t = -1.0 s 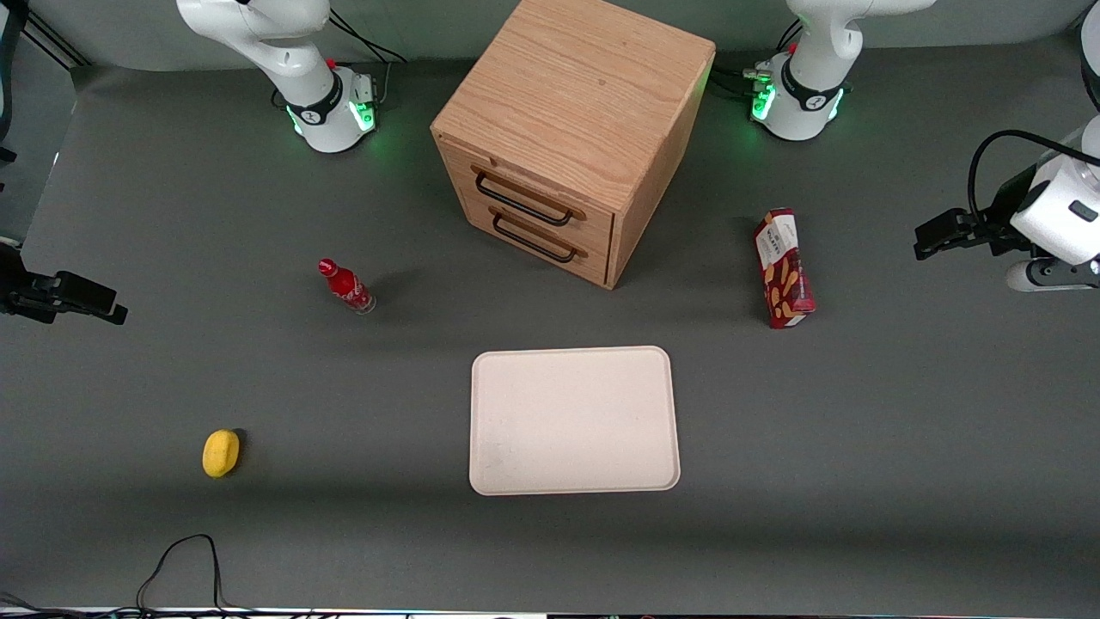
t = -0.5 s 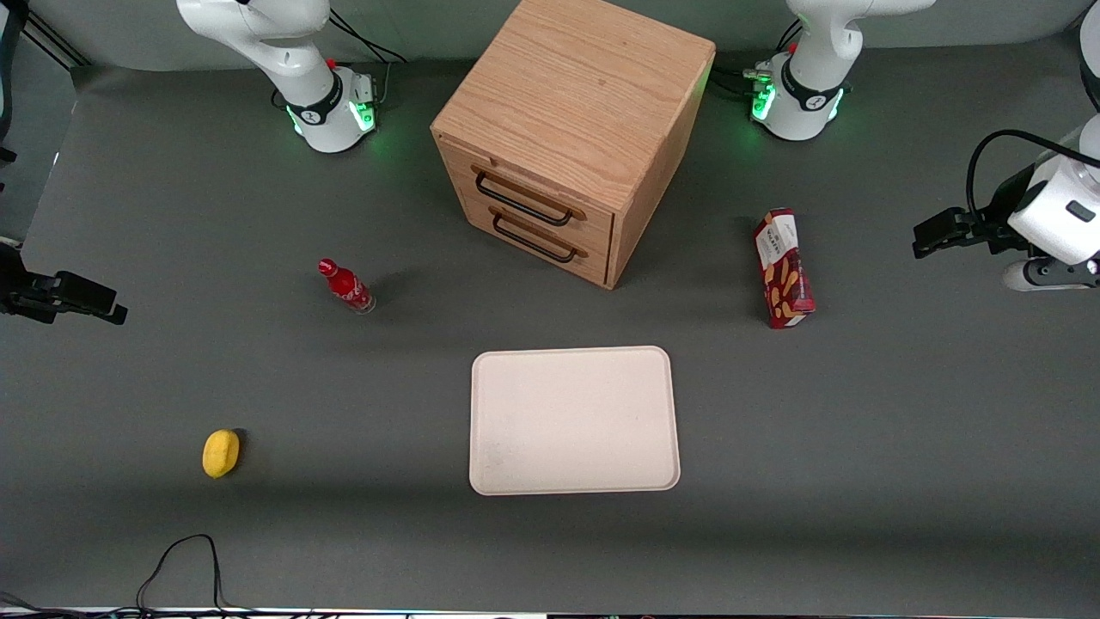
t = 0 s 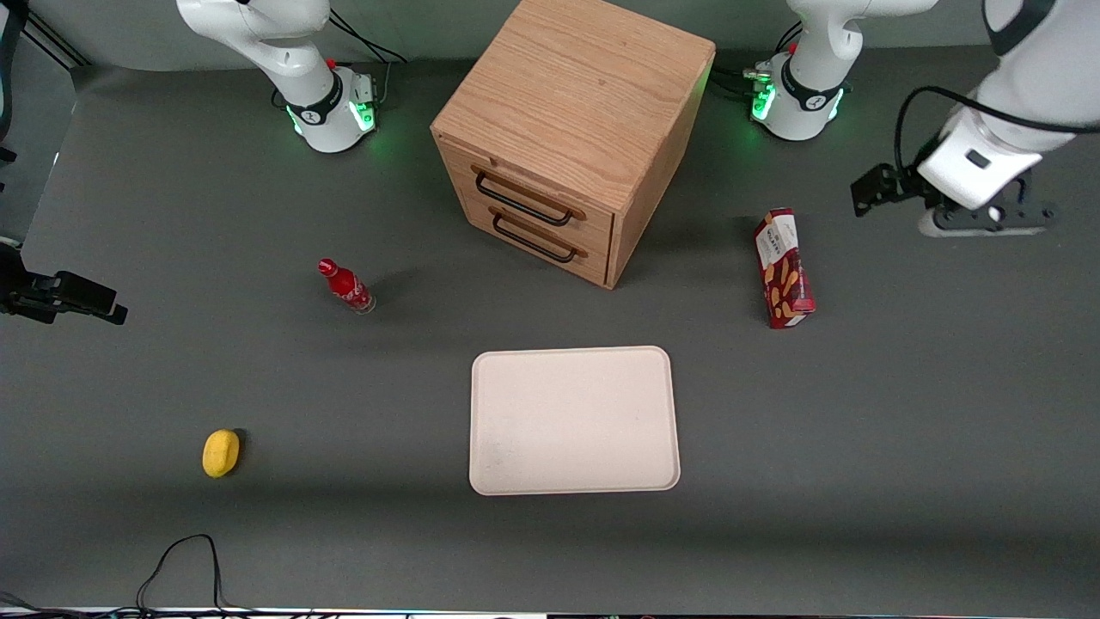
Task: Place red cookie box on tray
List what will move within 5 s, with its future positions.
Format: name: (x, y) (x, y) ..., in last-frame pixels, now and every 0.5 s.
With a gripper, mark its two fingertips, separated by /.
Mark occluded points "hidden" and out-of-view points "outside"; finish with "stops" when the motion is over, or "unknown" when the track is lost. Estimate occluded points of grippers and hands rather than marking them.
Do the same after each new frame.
red cookie box: (784, 268) (784, 268) (784, 268) (784, 268) (784, 268) (784, 268) (785, 268) (795, 265) (886, 216) (920, 233) (828, 314)
gripper: (860, 210)/(926, 208) (839, 156)/(900, 151) (806, 179)/(862, 174) (786, 228)/(835, 223) (773, 256)/(818, 251) (772, 263)/(806, 259) (787, 263)/(789, 263) (794, 261)/(795, 261) (885, 211)/(887, 211) (923, 224)/(925, 223) (832, 312)/(833, 312)

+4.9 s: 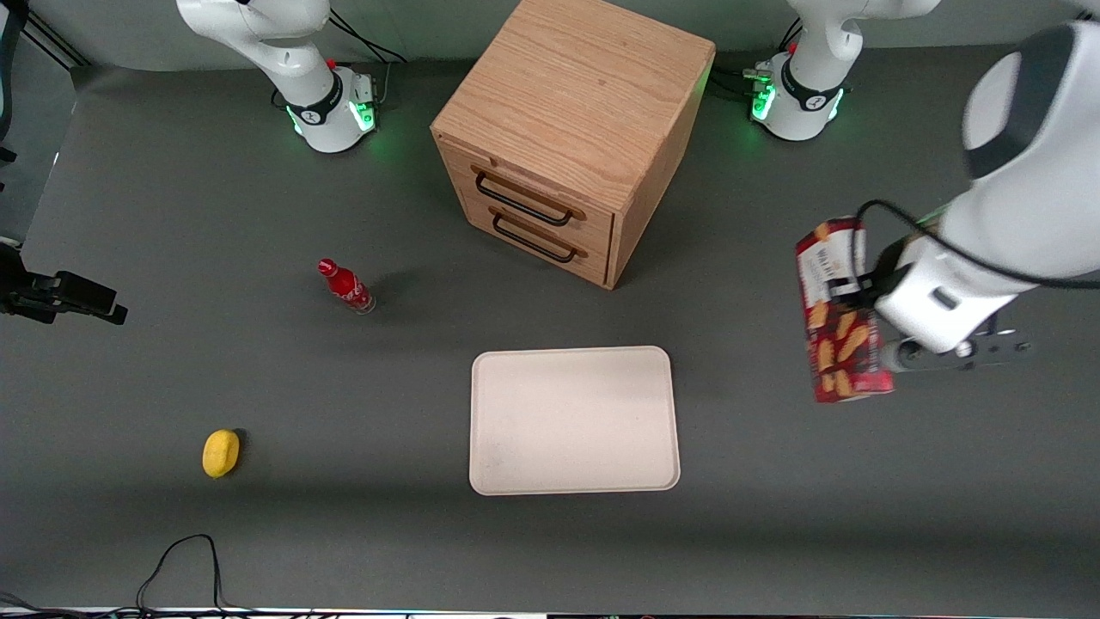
red cookie box: (844, 309) (706, 345) (681, 367) (665, 391) (655, 407) stops
gripper: (848, 305)/(850, 305) (700, 338)/(701, 338) (679, 363)/(680, 363) (656, 396)/(657, 396) (653, 405)/(656, 404) (640, 404)/(679, 398) (667, 345)/(730, 335) (763, 274)/(837, 261) (915, 254)/(991, 248) (940, 260)/(1013, 254) (948, 264)/(1022, 258)

